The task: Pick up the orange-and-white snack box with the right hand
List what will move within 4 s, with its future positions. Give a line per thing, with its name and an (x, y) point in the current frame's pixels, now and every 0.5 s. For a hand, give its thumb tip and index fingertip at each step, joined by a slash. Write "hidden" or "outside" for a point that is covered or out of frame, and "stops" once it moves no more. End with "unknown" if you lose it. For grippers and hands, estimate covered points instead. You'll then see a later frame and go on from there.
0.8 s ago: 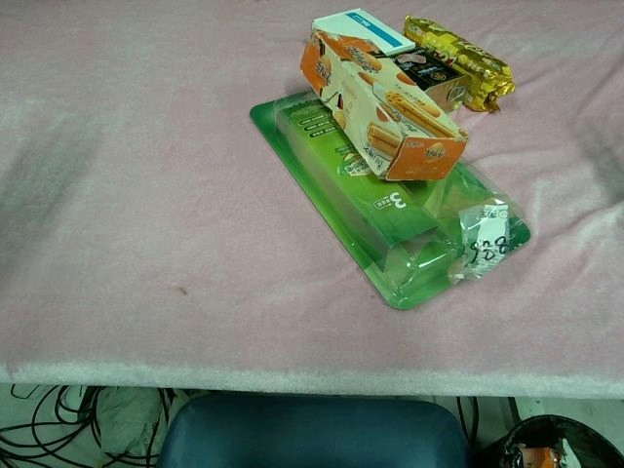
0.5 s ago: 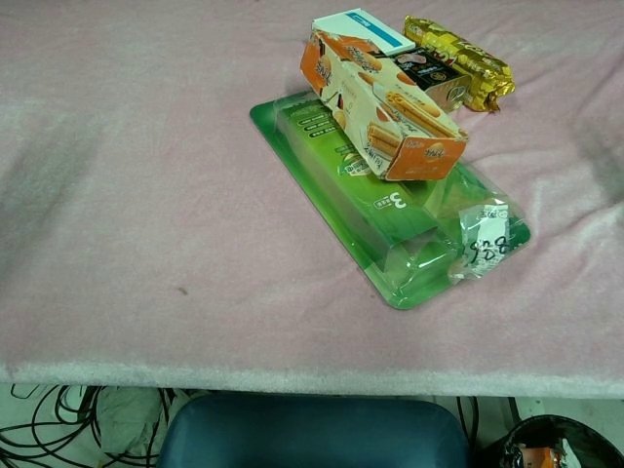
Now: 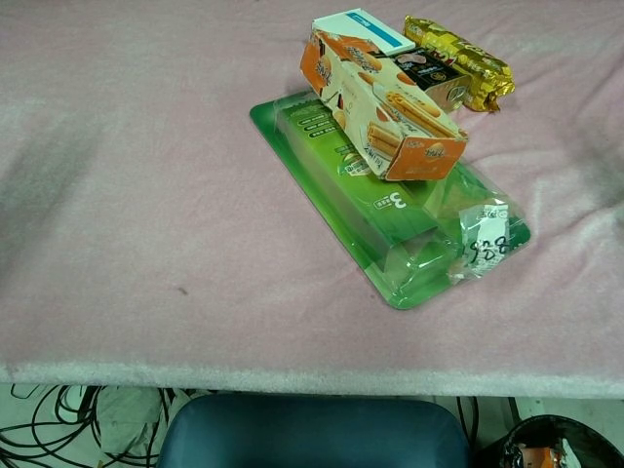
orange-and-white snack box: (382, 106) (382, 106) (382, 106) (382, 106) (383, 107) (395, 108) (401, 106) (422, 51) (554, 34)
black five-fingered robot hand: outside outside (511, 107)/(549, 52) (449, 118)/(459, 32) (386, 132)/(386, 35) (392, 150)/(405, 60) (404, 152)/(420, 64) (417, 83)/(443, 15) (546, 67)/(585, 0)

